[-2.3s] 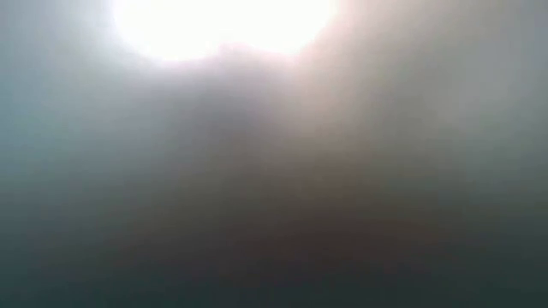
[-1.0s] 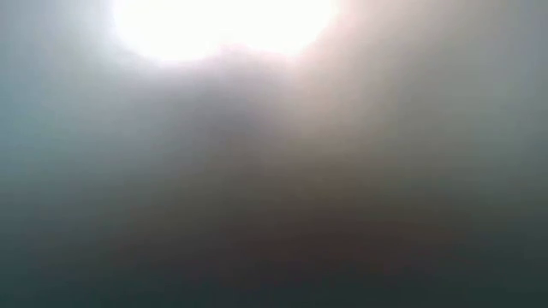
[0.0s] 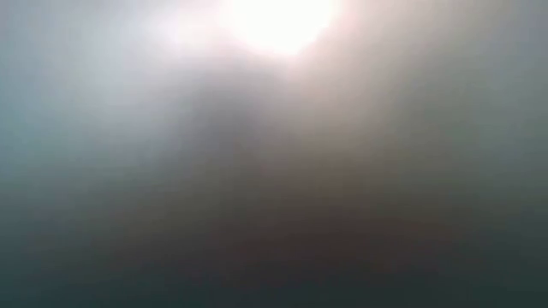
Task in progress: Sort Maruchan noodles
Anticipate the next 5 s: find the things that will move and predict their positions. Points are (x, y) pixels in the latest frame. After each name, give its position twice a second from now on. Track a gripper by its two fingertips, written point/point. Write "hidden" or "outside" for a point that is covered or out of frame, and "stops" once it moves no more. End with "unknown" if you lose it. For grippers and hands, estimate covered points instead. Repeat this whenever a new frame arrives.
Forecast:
robot's left gripper: (328, 156)/(336, 143) (335, 156)/(343, 143) (333, 156)/(341, 143) (336, 153)/(344, 139) (332, 165)/(349, 138) (347, 174)/(364, 149) (350, 174)/(366, 153) (355, 170)/(364, 158) (358, 168)/(363, 160) (357, 169)/(362, 162) (358, 149)/(361, 143)
robot's right gripper: (393, 160)/(394, 163) (391, 160)/(391, 162) (390, 160)/(391, 162) (390, 159)/(391, 162) (390, 159)/(390, 162) (388, 159)/(389, 161) (386, 158)/(387, 160) (386, 158)/(387, 160) (384, 157)/(385, 159) (385, 133)/(385, 136) (381, 104)/(382, 109)

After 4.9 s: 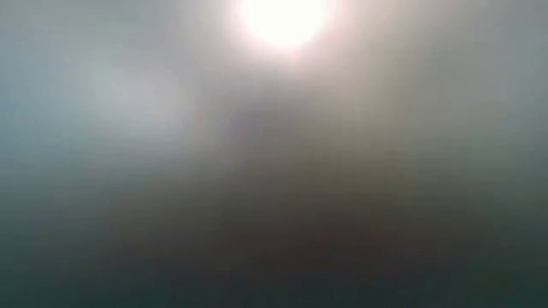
robot's left gripper: (356, 156)/(360, 149) (361, 134)/(362, 132) (352, 103)/(352, 102) (317, 98)/(317, 97) (244, 80)/(244, 78) (142, 52)/(142, 51) (49, 42)/(49, 40) outside outside outside (50, 112)/(48, 105)

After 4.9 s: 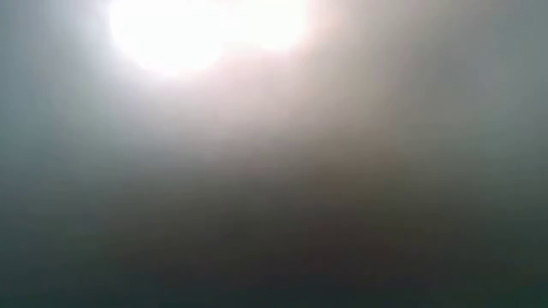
robot's left gripper: (33, 110)/(26, 102) (82, 116)/(93, 114) (87, 154)/(111, 144) (85, 157)/(111, 146) (107, 163)/(130, 150) (116, 156)/(138, 145) (132, 174)/(154, 163) (160, 178)/(177, 160) (164, 178)/(174, 161) (132, 159)/(128, 136) (145, 193)/(149, 174)
robot's right gripper: (381, 103)/(382, 108) (381, 103)/(382, 108) (381, 103)/(382, 108) (381, 103)/(382, 108) (381, 103)/(382, 108) (381, 103)/(382, 108) (381, 103)/(382, 108) (381, 103)/(382, 108) (381, 103)/(382, 108) (374, 100)/(376, 105) (353, 80)/(357, 87)

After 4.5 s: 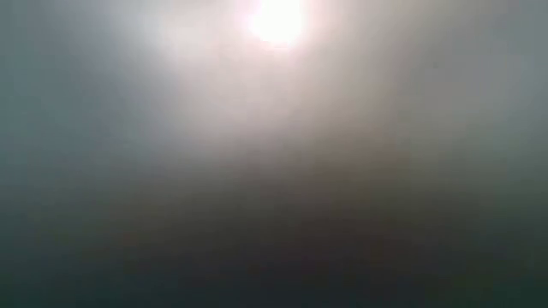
robot's left gripper: (132, 159)/(128, 136) (145, 193)/(149, 174) (222, 190)/(226, 183) (238, 186)/(245, 178) (217, 172)/(229, 161) (216, 178)/(227, 166) (218, 176)/(230, 164) (222, 172)/(234, 159) (239, 188)/(251, 173) (253, 179)/(263, 160) (260, 168)/(267, 148)
robot's right gripper: (374, 100)/(376, 105) (353, 80)/(357, 87) (350, 76)/(354, 84) (348, 75)/(352, 84) (320, 88)/(324, 99) (305, 117)/(308, 128) (304, 147)/(308, 157) (305, 154)/(310, 162) (307, 157)/(311, 164) (313, 164)/(317, 171) (313, 165)/(317, 171)

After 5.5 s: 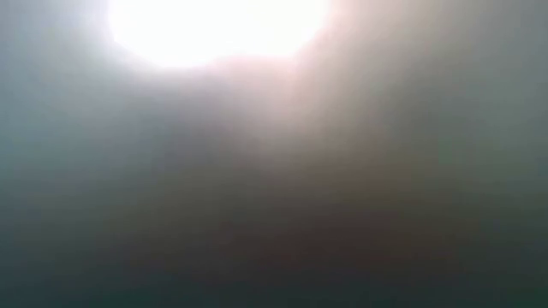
robot's left gripper: (270, 179)/(279, 158) (276, 179)/(283, 158) (279, 171)/(280, 167) (281, 155)/(281, 155) (269, 118)/(269, 118) (179, 72)/(179, 71) (27, 15)/(27, 15) outside outside (34, 117)/(31, 111) (127, 124)/(131, 122)
robot's right gripper: (313, 165)/(317, 171) (313, 165)/(317, 171) (329, 141)/(332, 149) (332, 110)/(334, 119) (335, 111)/(336, 120) (337, 113)/(338, 122) (335, 115)/(337, 124) (336, 116)/(338, 125) (336, 117)/(339, 125) (336, 116)/(338, 124) (343, 119)/(348, 123)

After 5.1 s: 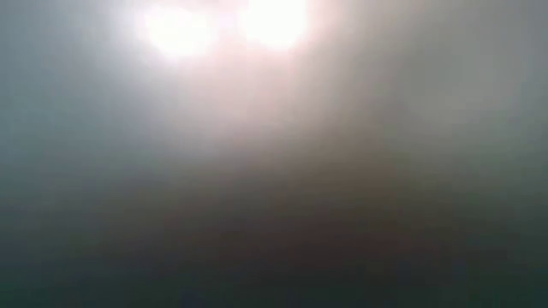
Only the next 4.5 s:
robot's left gripper: (140, 124)/(144, 123) (194, 132)/(197, 131) (250, 139)/(252, 137) (276, 118)/(276, 113) (290, 92)/(290, 85) (295, 103)/(296, 94) (302, 96)/(304, 80) (313, 134)/(322, 118) (311, 163)/(323, 146) (325, 170)/(337, 149)
robot's right gripper: (349, 123)/(355, 125) (383, 138)/(390, 138) (390, 142)/(397, 141) (397, 160)/(404, 158) (390, 163)/(394, 163) (382, 125)/(379, 133) (380, 111)/(379, 121) (379, 110)/(377, 120) (378, 110)/(377, 120) (375, 108)/(374, 118)

